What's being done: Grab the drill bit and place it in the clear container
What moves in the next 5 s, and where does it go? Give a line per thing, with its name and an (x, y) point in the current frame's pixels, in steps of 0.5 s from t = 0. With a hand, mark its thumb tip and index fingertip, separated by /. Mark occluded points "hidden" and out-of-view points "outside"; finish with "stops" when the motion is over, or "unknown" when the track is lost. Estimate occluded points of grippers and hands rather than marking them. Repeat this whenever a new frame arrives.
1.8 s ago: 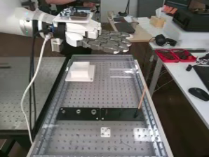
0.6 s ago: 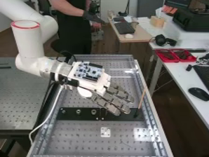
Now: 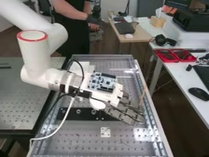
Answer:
five-fingered robot hand: (126, 98)/(142, 113) (130, 97)/(144, 110) (131, 100)/(146, 111) (131, 102)/(148, 112) (131, 103)/(149, 113) (131, 104)/(149, 113) (131, 105)/(150, 113) (129, 103)/(150, 108) (127, 96)/(150, 98) (127, 95)/(150, 98) (127, 101)/(150, 104)
gloved human hand (right in image): (101, 22)/(104, 25) (101, 23)/(104, 26) (103, 24)/(107, 28) (105, 25)/(109, 29) (105, 25)/(109, 29) (104, 25)/(108, 29) (103, 25)/(107, 29) (103, 23)/(107, 26) (105, 20)/(109, 23) (105, 21)/(110, 24) (103, 23)/(108, 26)

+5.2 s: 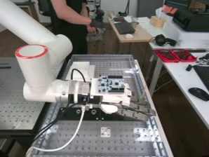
thin dark drill bit: hidden hidden hidden hidden hidden hidden (120, 78) (117, 66) (114, 50) (115, 54) (117, 62)
five-fingered robot hand: (127, 104)/(150, 106) (126, 108)/(150, 108) (125, 110)/(150, 110) (124, 110)/(151, 110) (123, 109)/(152, 106) (122, 100)/(151, 94) (120, 78)/(148, 68) (118, 61)/(144, 48) (115, 46)/(139, 29) (117, 51)/(139, 41) (119, 59)/(140, 52)
gloved human hand (right in image): (102, 24)/(107, 27) (104, 25)/(109, 29) (105, 26)/(110, 30) (106, 27)/(111, 31) (107, 24)/(112, 27) (107, 18)/(112, 20) (106, 9)/(111, 11) (106, 6)/(111, 7) (106, 4)/(112, 6) (108, 9)/(113, 11) (108, 12)/(113, 14)
bare human hand (left in image): (94, 28)/(96, 32) (94, 29)/(95, 33) (94, 30)/(95, 33) (94, 30)/(95, 34) (95, 29)/(96, 33) (97, 27)/(96, 32) (100, 24)/(97, 29) outside outside (101, 20)/(99, 24) (102, 20)/(100, 24)

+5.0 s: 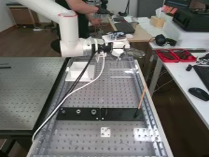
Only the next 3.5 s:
five-fingered robot hand: (119, 59)/(140, 52) (118, 60)/(140, 59) (123, 58)/(138, 61) (117, 43)/(135, 46) (112, 33)/(133, 37) (111, 32)/(132, 35) (107, 26)/(128, 30) (101, 20)/(123, 23)
bare human hand (left in image): (102, 20)/(100, 24) (102, 20)/(100, 24) (106, 22)/(105, 27) (115, 25)/(118, 27) (120, 27)/(126, 26) (120, 26)/(126, 26) (120, 24)/(126, 23) outside

